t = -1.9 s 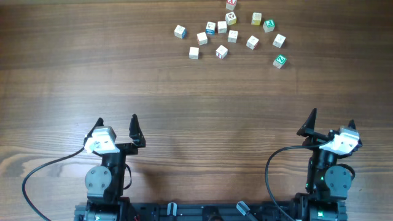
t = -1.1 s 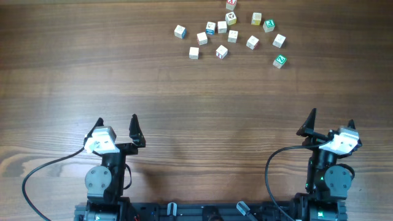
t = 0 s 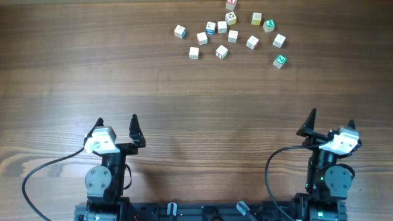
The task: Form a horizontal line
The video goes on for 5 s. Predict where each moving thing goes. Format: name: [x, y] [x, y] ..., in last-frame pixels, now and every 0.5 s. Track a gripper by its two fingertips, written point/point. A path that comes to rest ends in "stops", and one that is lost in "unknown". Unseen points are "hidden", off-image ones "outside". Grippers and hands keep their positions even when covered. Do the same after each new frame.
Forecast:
robot's left gripper: [102, 119]/[134, 116] [102, 119]/[134, 116] [111, 127]/[143, 127] [103, 138]/[137, 137] [123, 136]/[154, 136] [129, 151]/[158, 146] [126, 108]/[156, 100] [124, 89]/[154, 83] [147, 67]/[178, 65] [149, 47]/[178, 47] [156, 34]/[183, 33]

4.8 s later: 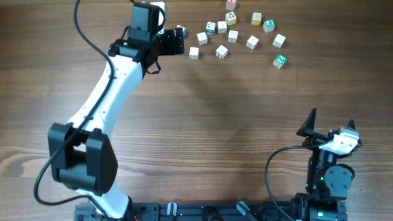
robot's left gripper: [154, 38]/[181, 37] [168, 41]/[194, 43] [176, 37]/[201, 40] [184, 45]/[207, 49] [188, 51]/[208, 54] [191, 52]/[202, 54] [192, 56]/[200, 57] [196, 70]/[202, 70] [197, 84]/[203, 84] [194, 87]/[203, 87] [182, 92]/[208, 93]

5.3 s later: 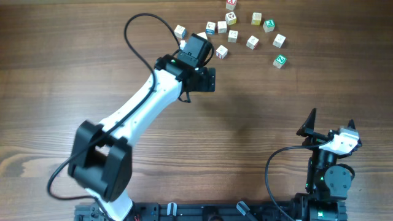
robot's left gripper: [179, 80]/[209, 81] [154, 91]/[188, 92] [105, 123]/[146, 117] [98, 142]/[137, 135] stops
robot's right gripper: [314, 109]/[350, 119] [314, 109]/[350, 119] [314, 109]/[350, 119] [314, 109]/[350, 119] [314, 109]/[350, 119] [314, 109]/[350, 119] [314, 109]/[350, 119] [314, 109]/[350, 119] [314, 109]/[350, 119] [314, 109]/[350, 119] [289, 109]/[319, 104]

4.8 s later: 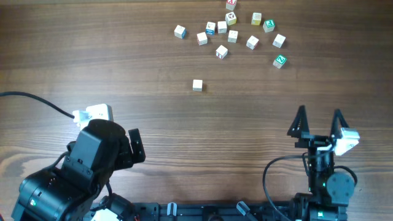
white letter cube: [222, 52] [222, 52] [222, 52] [222, 52] [222, 52] [222, 52] hidden hidden hidden [223, 71] [215, 78]
robot's right gripper: [301, 106]/[334, 108] [282, 84]/[309, 81] [271, 74]/[292, 83] [253, 56]/[280, 65] [221, 44]/[248, 45] [204, 45]/[226, 29] [207, 57]/[224, 43] [215, 55]/[225, 47] [220, 52]/[226, 48] [223, 66]/[229, 64] [214, 74]/[221, 74]

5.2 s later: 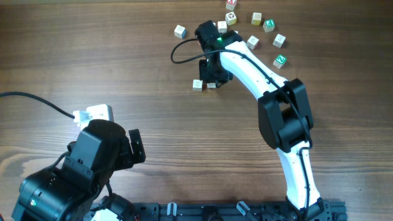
robot's right gripper: [209, 80]/[216, 80] [211, 83]/[217, 83] [205, 83]/[221, 84] [205, 77]/[225, 78] [224, 74]/[225, 74] [222, 81]/[223, 81] [219, 83]/[220, 83] [222, 89]/[222, 89] [216, 91]/[216, 91] [214, 88]/[215, 88] [215, 88]/[215, 88]

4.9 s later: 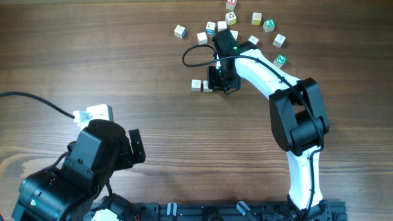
white cube with red marking: [252, 42] hidden [252, 42] hidden hidden hidden hidden [225, 82] [222, 85] stops
robot's right gripper: [214, 88]/[214, 88] [224, 76]/[240, 79] [231, 27]/[257, 34] [241, 32]/[259, 45] [248, 40]/[257, 46] [247, 56]/[253, 59] [230, 75]/[237, 78] [222, 84]/[229, 86] [218, 83]/[225, 84] [221, 91]/[231, 92] [218, 86]/[228, 88]

